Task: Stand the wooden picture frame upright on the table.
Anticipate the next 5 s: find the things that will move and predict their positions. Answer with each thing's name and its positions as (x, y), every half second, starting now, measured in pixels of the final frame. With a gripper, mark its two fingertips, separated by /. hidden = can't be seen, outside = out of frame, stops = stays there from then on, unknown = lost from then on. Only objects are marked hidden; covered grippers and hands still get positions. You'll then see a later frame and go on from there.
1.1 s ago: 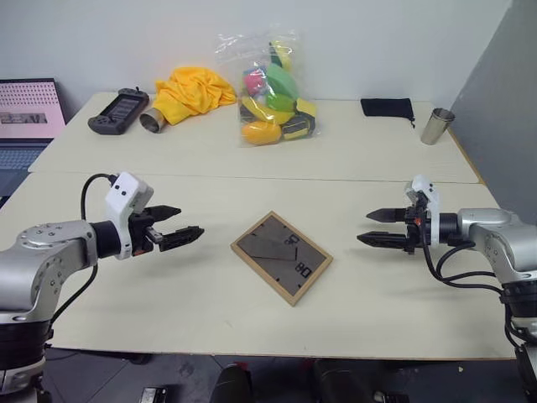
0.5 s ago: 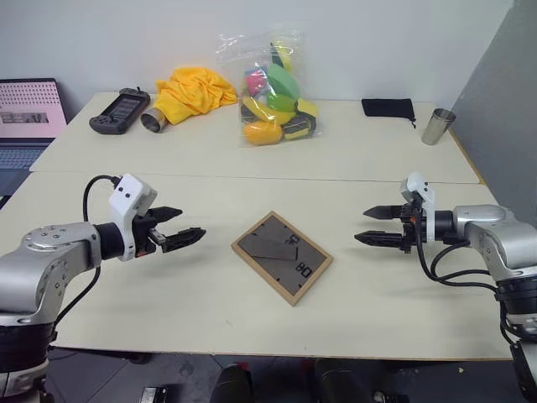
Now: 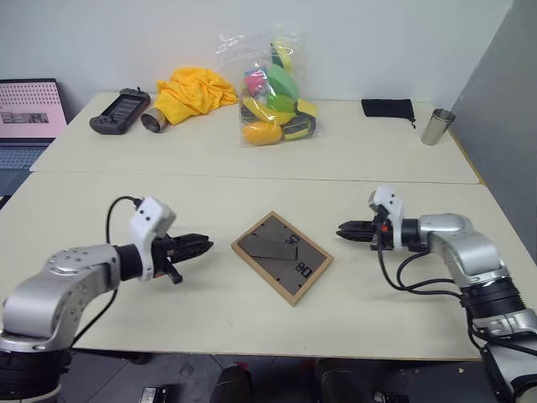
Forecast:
wooden picture frame: (282, 256) (281, 257) (278, 258) (273, 259) (270, 259) (270, 259) (256, 255) (254, 252) (257, 229) (264, 210) (263, 209)
left gripper: (209, 238)/(213, 243) (231, 243)/(233, 246) (241, 242)/(243, 245) (231, 240)/(233, 243) (217, 251)/(221, 255) (235, 269)/(237, 268) (249, 275)/(254, 269) (254, 274)/(258, 271) (249, 250)/(253, 246) (258, 234)/(262, 229) (257, 231)/(261, 226)
right gripper: (338, 227)/(336, 233) (323, 250)/(322, 252) (313, 264)/(312, 267) (315, 257)/(314, 260) (320, 252)/(319, 255) (315, 255)/(314, 258) (289, 258)/(288, 260) (288, 251)/(287, 254) (301, 222)/(296, 228) (274, 190)/(260, 208) (282, 195)/(274, 222)

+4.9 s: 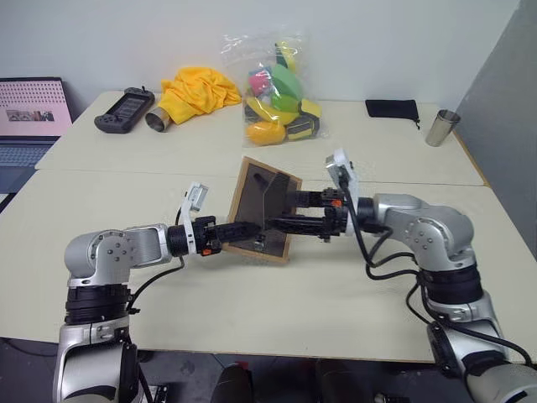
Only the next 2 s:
wooden picture frame: (263, 209) (261, 207) (265, 220) (268, 219) (278, 178)
left gripper: (258, 233)/(262, 228) (254, 223)/(258, 218) (260, 236)/(264, 231) (256, 231)/(262, 222) (202, 209)/(228, 217)
right gripper: (274, 198)/(265, 222) (317, 185)/(311, 222) (287, 181)/(284, 213) (286, 196)/(286, 211) (290, 198)/(286, 210)

